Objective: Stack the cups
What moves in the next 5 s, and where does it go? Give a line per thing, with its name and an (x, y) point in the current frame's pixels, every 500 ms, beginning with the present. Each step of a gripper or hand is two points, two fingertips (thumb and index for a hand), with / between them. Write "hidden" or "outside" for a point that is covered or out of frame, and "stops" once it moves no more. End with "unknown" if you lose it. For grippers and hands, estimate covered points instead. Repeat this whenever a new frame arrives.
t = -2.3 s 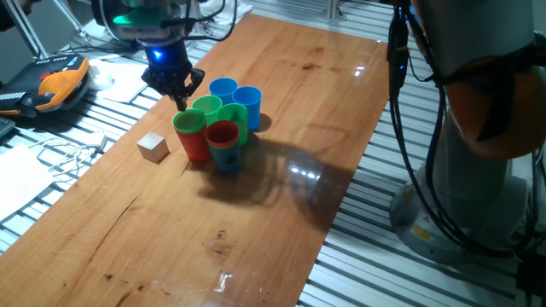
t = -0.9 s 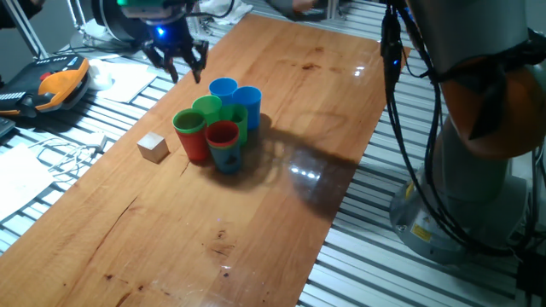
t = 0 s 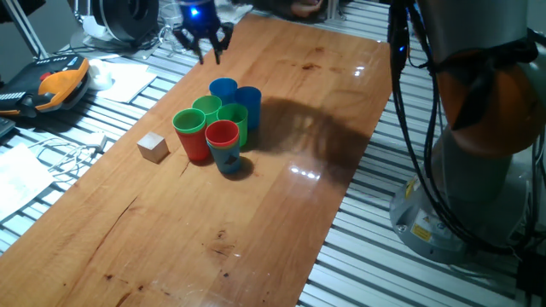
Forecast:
gripper: (199, 63)/(216, 63) (217, 52)/(220, 52) (228, 43)/(228, 43) (228, 43)/(228, 43) (225, 48)/(230, 49) (225, 63)/(235, 64) (227, 73)/(237, 75) (228, 81)/(238, 83) (229, 87)/(238, 90) (229, 92)/(239, 95) (233, 94)/(234, 95)

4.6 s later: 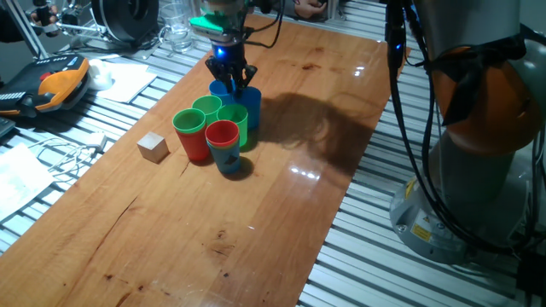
blue cup: (224, 97) (223, 95) (223, 88) (223, 89) (223, 89) (223, 87) (223, 84) (223, 81) (219, 69) (209, 70) (209, 80)
blue cup with dark marking: (247, 107) (247, 102) (247, 92) (247, 93) (247, 93) (248, 91) (248, 88) (248, 84) (246, 72) (237, 76) (235, 86)
gripper: (230, 93)/(238, 96) (233, 93)/(234, 94) (233, 82)/(234, 82) (233, 83)/(234, 83) (233, 82)/(234, 83) (233, 82)/(234, 83) (232, 82)/(234, 82) (233, 76)/(234, 76) (231, 62)/(232, 62) (222, 61)/(223, 61) (221, 74)/(222, 75)

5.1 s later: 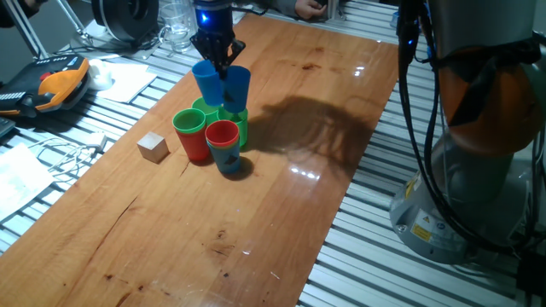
blue cup: (209, 82) (208, 88) (207, 90) (205, 90) (204, 90) (207, 98) (210, 107) stops
blue cup with dark marking: (235, 89) (235, 95) (235, 97) (233, 97) (233, 97) (234, 105) (235, 114) stops
gripper: (221, 76)/(222, 77) (220, 85)/(221, 85) (218, 86)/(220, 87) (216, 87)/(218, 87) (215, 87)/(219, 87) (215, 86)/(218, 87) (215, 87)/(218, 87) (212, 90)/(220, 93) (213, 99)/(223, 102) (213, 102)/(223, 105) (218, 104)/(220, 105)

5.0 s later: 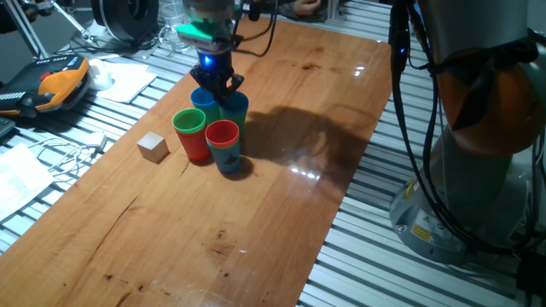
blue cup: (207, 107) (207, 95) (211, 76) (209, 72) (207, 69) (201, 75) (195, 81) (194, 83) (194, 84) (191, 86) (187, 91)
blue cup with dark marking: (233, 113) (234, 99) (240, 78) (239, 74) (237, 73) (229, 81) (222, 90) (223, 90) (224, 87) (222, 91) (217, 98)
green cup: (209, 113) (209, 100) (212, 81) (211, 77) (209, 75) (202, 81) (196, 87) (195, 89) (196, 89) (193, 92) (189, 97)
green cup: (233, 119) (234, 104) (240, 83) (239, 79) (237, 79) (229, 87) (222, 96) (223, 96) (224, 93) (222, 97) (217, 104)
gripper: (218, 104)/(220, 105) (218, 89)/(221, 89) (223, 71)/(226, 71) (222, 62)/(225, 62) (222, 62)/(225, 62) (212, 66)/(215, 67) (206, 75)/(208, 77) (207, 77)/(209, 78) (207, 77)/(210, 78) (206, 79)/(209, 79) (200, 84)/(203, 85)

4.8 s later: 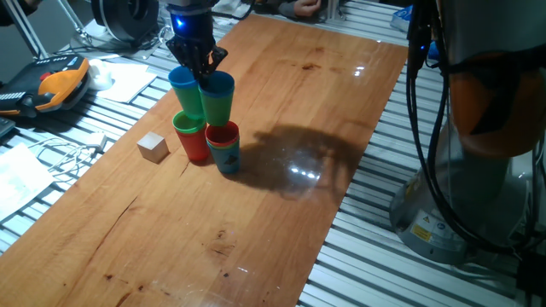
blue cup: (188, 90) (186, 93) (186, 96) (185, 101) (182, 104) (181, 103) (180, 103) (180, 104) (186, 125) stops
blue cup with dark marking: (218, 96) (216, 99) (215, 102) (214, 108) (211, 112) (209, 112) (209, 112) (209, 112) (214, 133) stops
green cup: (189, 96) (188, 99) (188, 101) (186, 107) (184, 110) (183, 109) (182, 109) (182, 110) (188, 130) stops
green cup: (218, 102) (216, 105) (215, 108) (214, 114) (212, 118) (210, 118) (210, 118) (210, 118) (215, 138) stops
human hand: (315, 2)/(320, 4) (315, 2)/(320, 4) (306, 8)/(311, 12) (255, 108)/(261, 121) (233, 136)/(237, 153) (239, 125)/(239, 140) (256, 71)/(252, 78) (269, 24)/(263, 26) (268, 10)/(263, 11) (279, 11)/(275, 14) outside
gripper: (201, 84)/(204, 85) (199, 88)/(202, 89) (199, 92)/(202, 93) (198, 98)/(201, 99) (195, 101)/(197, 103) (194, 100)/(196, 101) (194, 100)/(196, 101) (193, 100)/(196, 102) (189, 99)/(200, 103) (187, 98)/(201, 103) (186, 94)/(197, 98)

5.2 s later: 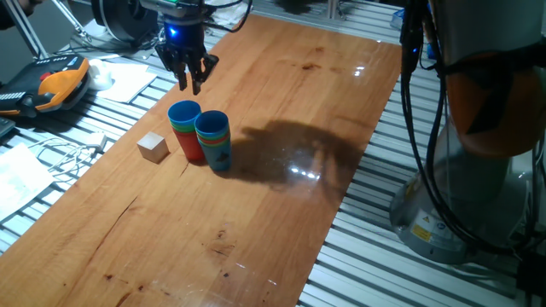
gripper: (184, 88)/(196, 92) (180, 86)/(192, 89) (177, 91)/(190, 93) (180, 97)/(192, 96) (184, 105)/(197, 103) (181, 109)/(199, 106) (182, 107)/(202, 103) (180, 104)/(201, 100) (183, 111)/(203, 106) (185, 115)/(199, 112) (187, 118)/(199, 115)

